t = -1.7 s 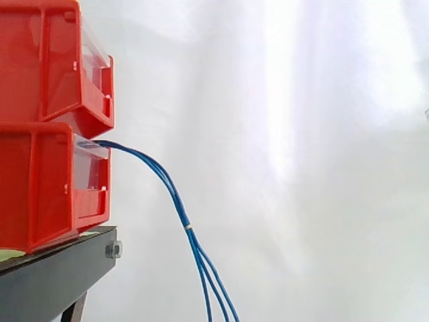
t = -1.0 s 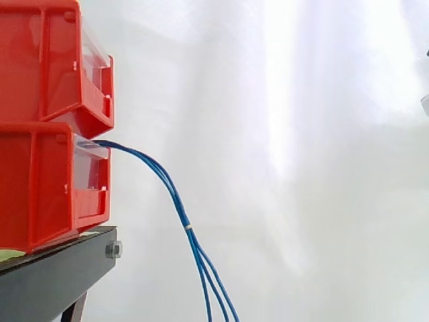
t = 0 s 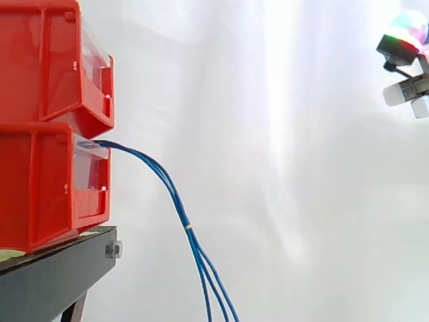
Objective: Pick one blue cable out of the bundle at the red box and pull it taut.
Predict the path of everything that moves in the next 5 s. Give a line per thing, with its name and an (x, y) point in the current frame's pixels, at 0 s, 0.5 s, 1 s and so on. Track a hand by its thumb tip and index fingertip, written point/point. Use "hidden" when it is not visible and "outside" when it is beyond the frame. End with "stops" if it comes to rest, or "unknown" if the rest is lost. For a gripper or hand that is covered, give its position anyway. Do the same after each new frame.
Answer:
robot hand with glowing fingertips: (428, 7)/(412, 24) (428, 53)/(370, 88) (409, 88)/(339, 123) (384, 120)/(311, 151) (356, 148)/(283, 177) (317, 168)/(250, 197) (273, 199)/(205, 225) (257, 218)/(187, 242) (241, 238)/(169, 259) (225, 245)/(162, 261) (216, 235)/(169, 247)

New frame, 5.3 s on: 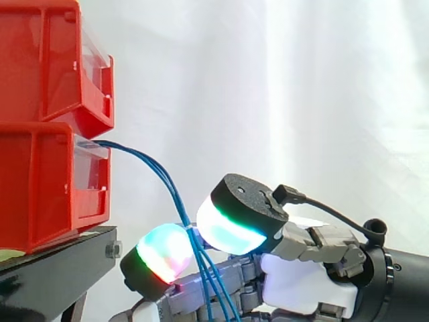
blue cable bundle: (182, 209) (179, 210) (175, 211) (179, 211) (190, 211) (199, 204) (205, 200) (214, 193) (217, 195) (217, 197) (214, 204)
blue cable: (180, 211) (177, 211) (174, 212) (178, 211) (190, 210) (198, 203) (204, 200) (213, 193) (214, 193) (214, 195) (213, 203)
robot hand with glowing fingertips: (219, 230)/(172, 246) (207, 222)/(165, 235) (202, 229)/(162, 237) (204, 229)/(166, 232) (220, 240)/(182, 241) (225, 222)/(187, 225) (236, 234)/(193, 220) (248, 225)/(201, 210) (243, 205)/(202, 208) (235, 195)/(202, 210) (239, 218)/(207, 228)

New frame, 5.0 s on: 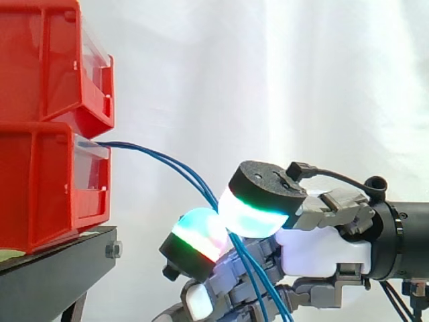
blue cable bundle: (214, 204) (218, 199) (218, 196) (217, 198) (218, 199) (218, 198) (219, 195) (219, 196) (221, 195) (222, 195) (221, 199)
blue cable: (213, 203) (217, 198) (216, 194) (215, 196) (215, 198) (216, 197) (217, 194) (217, 195) (219, 193) (220, 193) (219, 197)
robot hand with glowing fingertips: (239, 218)/(207, 228) (249, 235)/(206, 221) (246, 212)/(205, 212) (237, 201)/(204, 214) (236, 200)/(205, 216) (238, 202)/(206, 215) (245, 210)/(206, 212) (244, 193)/(206, 212) (234, 184)/(207, 209) (233, 184)/(206, 205) (237, 195)/(207, 213)

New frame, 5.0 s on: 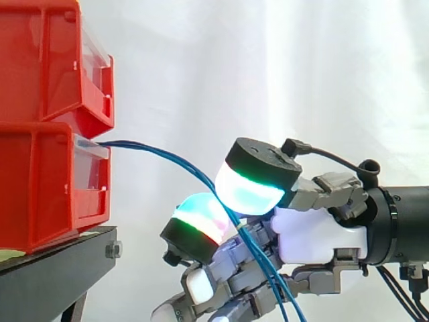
blue cable bundle: (221, 199) (221, 200) (218, 197) (217, 195) (217, 194) (217, 191) (218, 192) (217, 195) (213, 201) (213, 204) (213, 205)
blue cable: (219, 197) (219, 199) (217, 196) (216, 195) (215, 194) (215, 189) (216, 190) (216, 193) (198, 199) (163, 205) (158, 207)
robot hand with glowing fingertips: (237, 195)/(207, 213) (239, 200)/(208, 214) (243, 194)/(204, 210) (243, 194)/(202, 207) (241, 199)/(202, 206) (249, 215)/(198, 194) (245, 194)/(198, 195) (237, 188)/(198, 199) (246, 206)/(207, 227) (246, 212)/(208, 233) (245, 221)/(210, 233)

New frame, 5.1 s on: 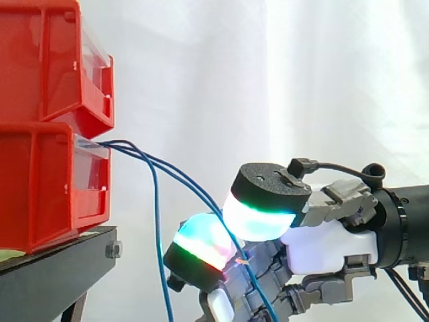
blue cable bundle: (213, 205) (216, 201) (218, 202) (217, 202) (218, 200) (219, 204) (219, 204) (219, 202) (220, 199) (221, 202) (222, 204)
blue cable: (157, 207) (161, 206) (159, 207) (159, 207) (163, 206) (165, 206) (165, 206) stops
robot hand with glowing fingertips: (245, 223)/(210, 233) (257, 242)/(211, 231) (254, 232)/(214, 231) (252, 230)/(215, 235) (251, 225)/(214, 230) (258, 232)/(217, 236) (259, 227)/(217, 236) (248, 212)/(216, 232) (250, 214)/(215, 223) (264, 239)/(218, 231) (266, 240)/(220, 235)

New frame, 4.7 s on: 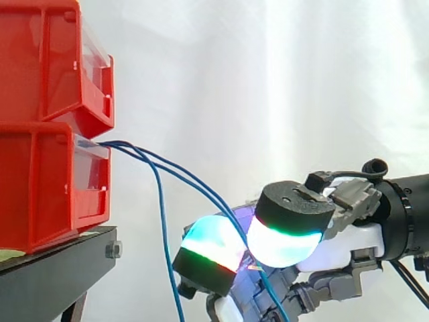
blue cable bundle: (221, 203) (223, 204) (224, 205) (225, 201) (229, 202) (229, 203) (229, 203) (230, 201) (226, 201) (224, 202) (223, 203)
robot hand with glowing fingertips: (270, 249)/(219, 235) (264, 234)/(221, 235) (257, 220)/(223, 235) (269, 240)/(223, 235) (271, 218)/(234, 240) (267, 217)/(235, 239) (271, 228)/(235, 239) (279, 238)/(234, 239) (265, 213)/(230, 241) (255, 207)/(227, 240) (253, 211)/(226, 240)

